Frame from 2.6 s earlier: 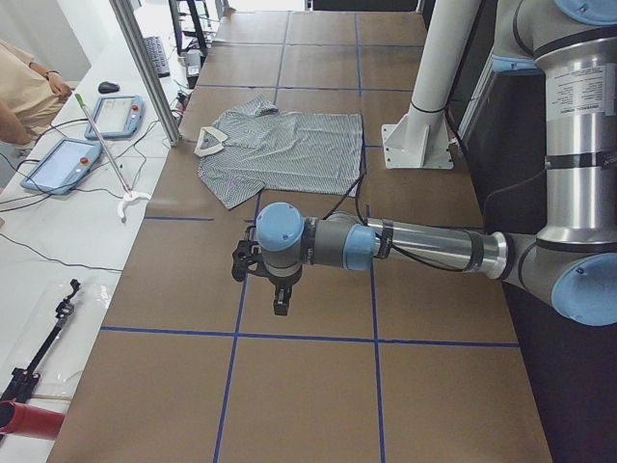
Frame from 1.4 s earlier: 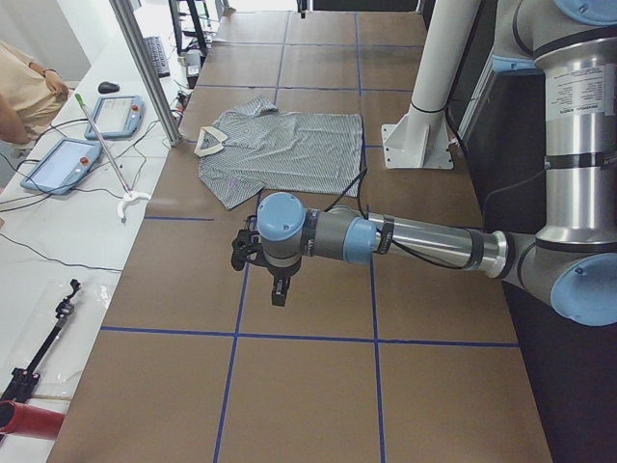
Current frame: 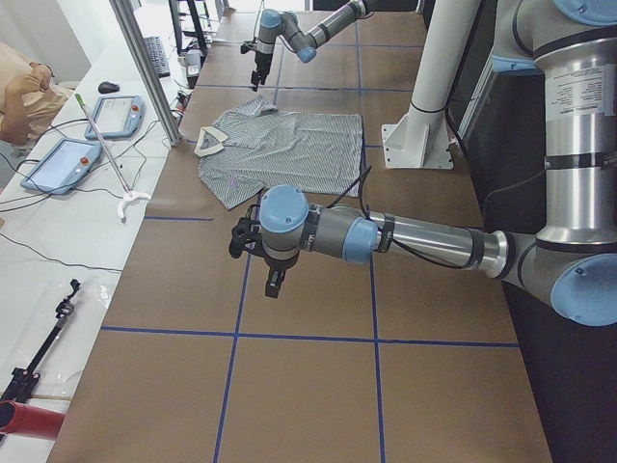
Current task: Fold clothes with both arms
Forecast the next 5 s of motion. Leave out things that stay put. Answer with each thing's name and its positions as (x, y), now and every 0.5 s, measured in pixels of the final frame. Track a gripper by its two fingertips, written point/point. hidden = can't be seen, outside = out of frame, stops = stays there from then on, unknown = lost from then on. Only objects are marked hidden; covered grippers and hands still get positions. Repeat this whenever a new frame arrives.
robot's left gripper: (274, 290)/(284, 258) (273, 290)/(284, 258) (273, 290)/(284, 258) (274, 291)/(284, 258) (274, 291)/(284, 258) (274, 291)/(285, 259) (274, 290)/(285, 258) (271, 287)/(283, 255) (266, 272)/(278, 241) (256, 214)/(263, 188) (249, 198)/(251, 179)
robot's right gripper: (257, 92)/(264, 87) (256, 99)/(263, 93) (258, 100)/(263, 95) (260, 99)/(260, 99) (260, 106)/(260, 106) (250, 114)/(250, 114) (246, 116)/(246, 116) (245, 119)/(247, 117) (242, 120)/(250, 113) (252, 97)/(261, 92) (261, 87)/(269, 82)

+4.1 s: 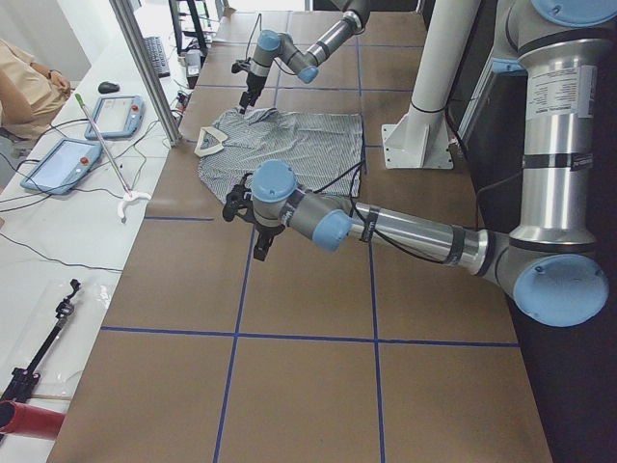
robot's left gripper: (263, 256)/(275, 226) (255, 204)/(260, 180) (242, 202)/(244, 184) (232, 214)/(235, 199) (232, 212)/(234, 201) (230, 211)/(231, 202) (227, 212)/(228, 203) (227, 212)/(229, 203) (228, 212)/(230, 203) (229, 211)/(231, 204) (230, 198)/(230, 197)
robot's right gripper: (244, 116)/(253, 109) (255, 92)/(264, 87) (262, 87)/(269, 82) stops

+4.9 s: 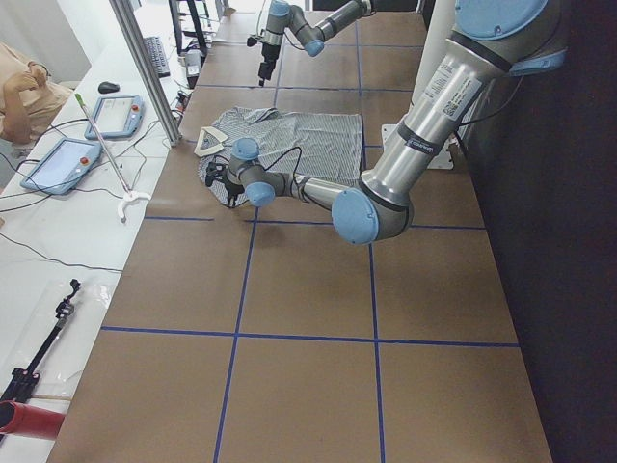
robot's left gripper: (230, 204)/(230, 203) (232, 184)/(232, 184) (236, 167)/(237, 167) (234, 168)/(234, 167) (236, 168)/(236, 167) (241, 166)/(243, 150) (259, 165)/(262, 146) (263, 169)/(266, 149) stops
robot's right gripper: (263, 88)/(269, 83) (263, 88)/(269, 83) (263, 88)/(269, 83) (263, 89)/(270, 83) (263, 89)/(269, 83) (268, 91)/(275, 87) (301, 107)/(309, 103) (338, 115)/(347, 110) (349, 119)/(357, 114) (353, 120)/(360, 115) (354, 119)/(361, 115)

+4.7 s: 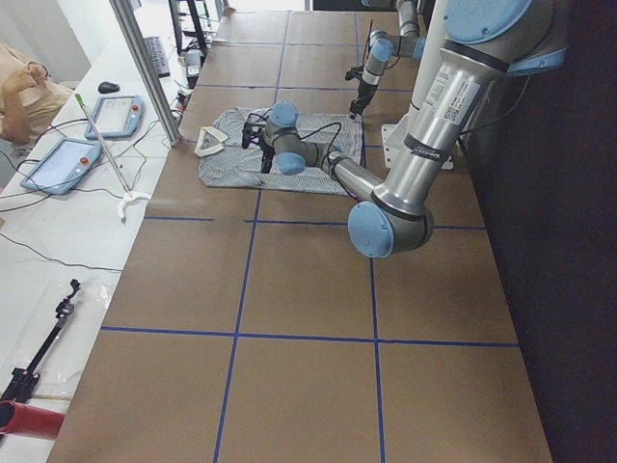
robot's left gripper: (263, 171)/(266, 150) (263, 172)/(266, 151) (264, 171)/(266, 151) (289, 171)/(288, 150) (328, 184)/(324, 164) (352, 195)/(346, 177) (356, 200)/(351, 183) (357, 200)/(352, 186) (356, 199)/(353, 188) (355, 193)/(354, 193) (361, 179)/(361, 178)
robot's right gripper: (354, 120)/(360, 115) (355, 119)/(360, 116) (359, 117)/(359, 117) (359, 114)/(360, 114) (359, 113)/(360, 113) (359, 113)/(359, 112) (359, 113)/(359, 112) (359, 112)/(360, 112) (359, 112)/(360, 111) (359, 111)/(359, 111) (361, 105)/(361, 105)

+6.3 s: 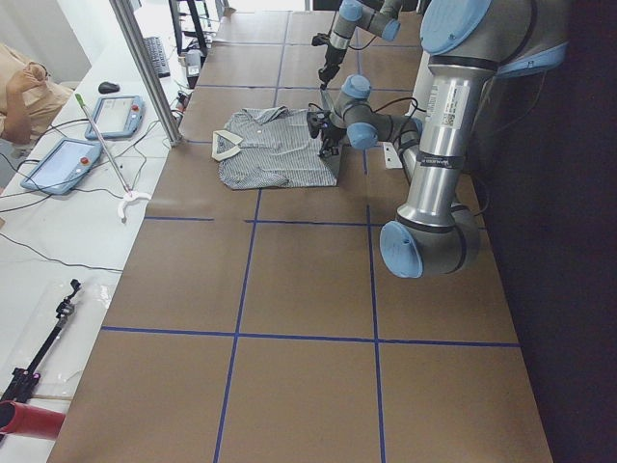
striped polo shirt: (281, 148) (271, 148) (263, 148) stops
robot's left gripper: (309, 158)/(309, 158) (261, 169)/(261, 169) (247, 172)/(246, 172) (239, 180)/(239, 179) (238, 182)/(238, 182) stops
robot's right gripper: (315, 91)/(315, 91) (277, 91)/(278, 91) (260, 96)/(261, 95) (253, 103)/(254, 103) (253, 107)/(253, 107) (253, 108)/(254, 108) (253, 108)/(253, 108) (251, 108)/(252, 108) (249, 106)/(249, 106) (247, 107)/(247, 107) (244, 110)/(245, 109)

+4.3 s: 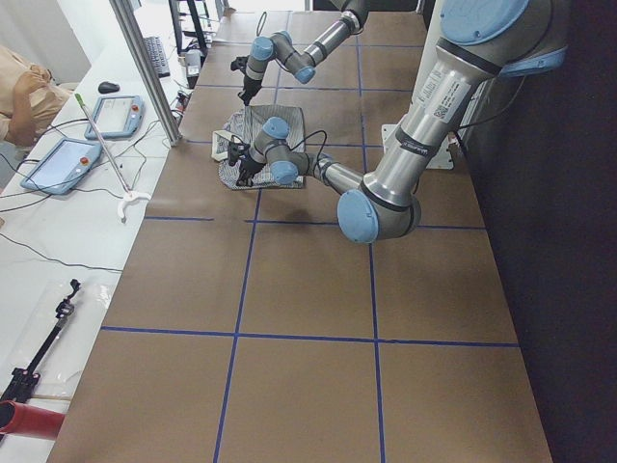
striped polo shirt: (260, 148) (260, 148) (260, 148) (260, 148) (260, 148) (260, 148) (260, 148) (260, 148) (264, 146) (275, 142) (286, 137)
robot's left gripper: (239, 185)/(239, 185) (239, 186)/(239, 185) (239, 190)/(239, 180) (238, 183)/(237, 172) (239, 182)/(238, 170) (239, 181)/(239, 169) (238, 181)/(238, 169) (238, 181)/(238, 169) (238, 181)/(238, 169) (238, 181)/(238, 168) (239, 175)/(239, 162)
robot's right gripper: (248, 106)/(248, 106) (245, 109)/(245, 109) (241, 111)/(248, 107) (247, 105)/(259, 99) (278, 101)/(290, 96) (289, 109)/(300, 104) (292, 112)/(300, 108) (294, 111)/(299, 109) (297, 110)/(297, 110) (310, 103)/(310, 103) (348, 97)/(348, 97)

